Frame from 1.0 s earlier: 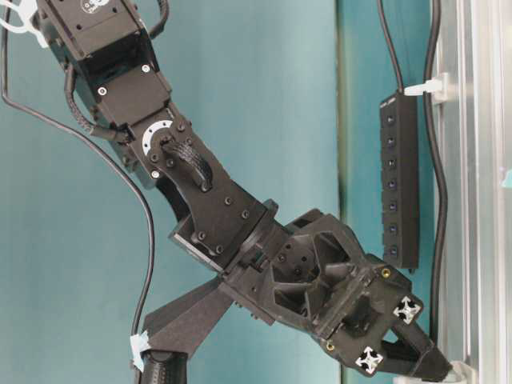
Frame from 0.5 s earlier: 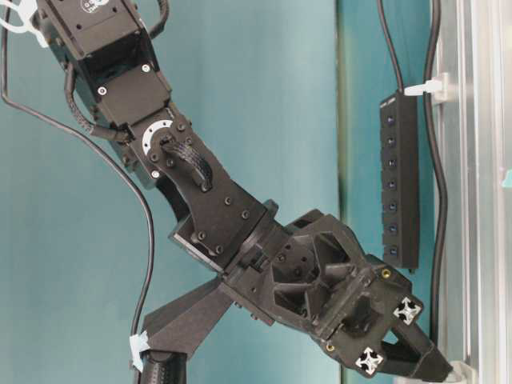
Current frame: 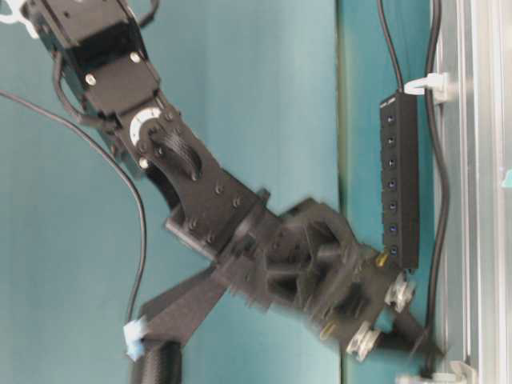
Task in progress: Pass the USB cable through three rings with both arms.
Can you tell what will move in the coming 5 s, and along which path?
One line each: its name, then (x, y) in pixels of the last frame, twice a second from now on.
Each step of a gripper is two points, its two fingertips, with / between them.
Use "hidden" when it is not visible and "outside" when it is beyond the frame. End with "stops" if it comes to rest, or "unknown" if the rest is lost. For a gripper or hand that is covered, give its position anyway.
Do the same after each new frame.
black USB cable: (445, 189) (434, 191) (428, 192) stops
black robot gripper: (439, 357)/(434, 360) (430, 340)/(426, 341) (407, 312)/(404, 313) (364, 269)/(359, 273) (329, 231)/(323, 237) (316, 210)/(308, 219) (305, 201)/(298, 209) (278, 162)/(264, 169) (243, 135)/(221, 144) (198, 159)/(184, 167) (191, 167)/(177, 174)

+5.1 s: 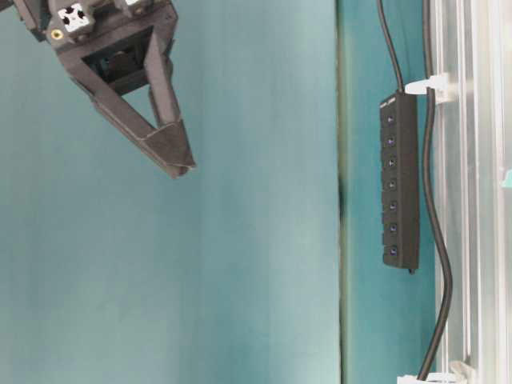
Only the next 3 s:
black robot gripper: (192, 167)/(177, 175) (206, 169)/(188, 178) (206, 169)/(189, 178) (206, 169)/(189, 178) (206, 169)/(189, 178) (208, 168)/(190, 177) (210, 167)/(192, 177)

